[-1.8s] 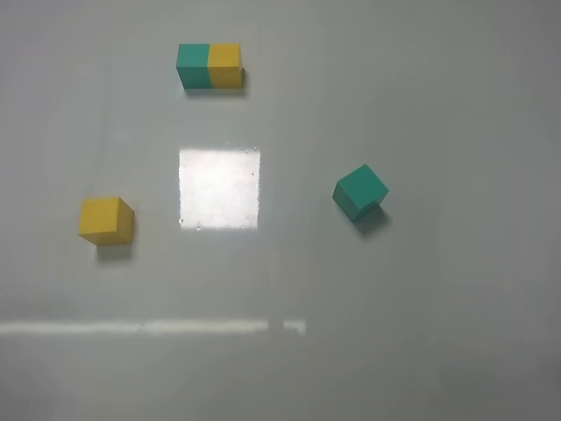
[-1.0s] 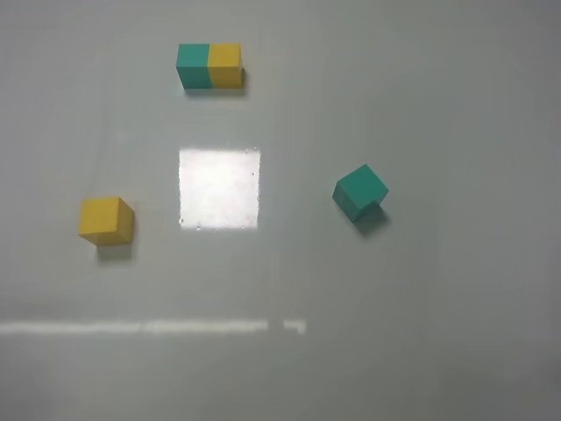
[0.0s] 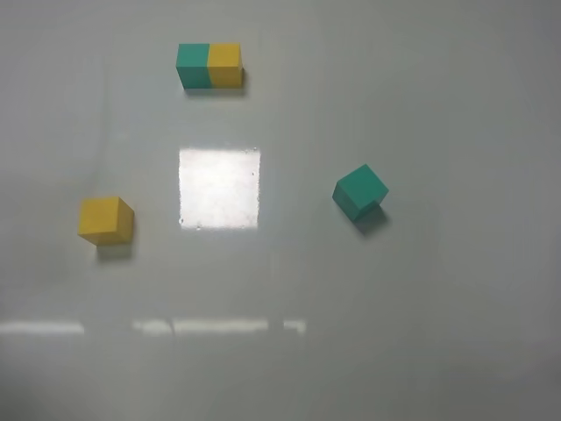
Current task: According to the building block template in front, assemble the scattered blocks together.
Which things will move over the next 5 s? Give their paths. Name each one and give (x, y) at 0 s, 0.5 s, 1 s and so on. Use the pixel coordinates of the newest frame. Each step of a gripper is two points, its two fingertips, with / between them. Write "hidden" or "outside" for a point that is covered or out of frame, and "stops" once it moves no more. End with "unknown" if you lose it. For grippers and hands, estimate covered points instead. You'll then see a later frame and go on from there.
yellow cube: (106, 221) (106, 221) (106, 221) (106, 221) (106, 221) (158, 156) hidden hidden hidden hidden hidden
black robot gripper: outside (61, 252)/(64, 170) (100, 254)/(105, 181) (106, 249)/(110, 193) (112, 243)/(114, 204) (168, 184)/(160, 135) (338, 122)/(314, 82) (396, 132)/(369, 98) (407, 162)/(381, 130) (408, 186)/(384, 156) (391, 200)/(368, 170)

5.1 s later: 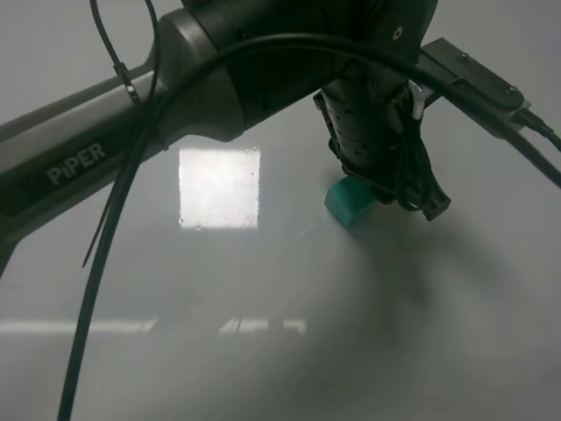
yellow cube: hidden hidden (380, 183) (380, 183) (380, 183) (380, 183) (380, 183) hidden (376, 110) (311, 91) (206, 146)
teal cube: (352, 199) (352, 201) (352, 201) (352, 201) (352, 201) (352, 201) (352, 201) (352, 203) (337, 132) (268, 110) (165, 151)
black robot gripper: (388, 202)/(366, 172) (388, 203)/(365, 173) (405, 214)/(353, 154) (403, 206)/(341, 134) (393, 214)/(336, 141) (382, 229)/(331, 154) (371, 228)/(335, 173) (367, 220)/(343, 185) (354, 146)/(330, 111) (287, 129)/(271, 86) (186, 175)/(180, 128)

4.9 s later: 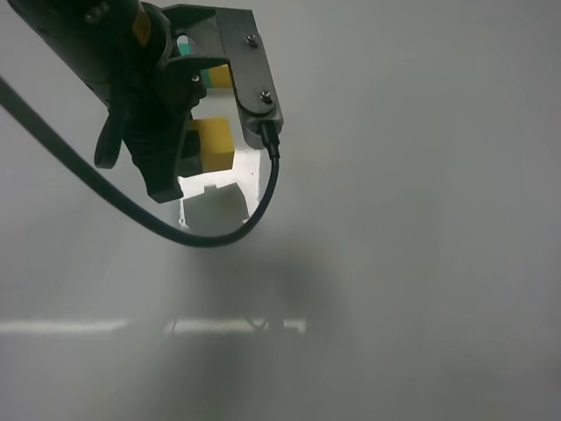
yellow cube: (209, 146) (195, 150) (201, 165) (202, 169) stops
teal cube: (167, 151) (155, 151) (162, 166) (164, 170) stops
black robot gripper: (188, 175)/(181, 128) (176, 174)/(174, 130) (181, 188)/(180, 148) (184, 193)/(182, 148) (189, 194)/(187, 123) (154, 150)/(148, 49) outside outside outside outside outside

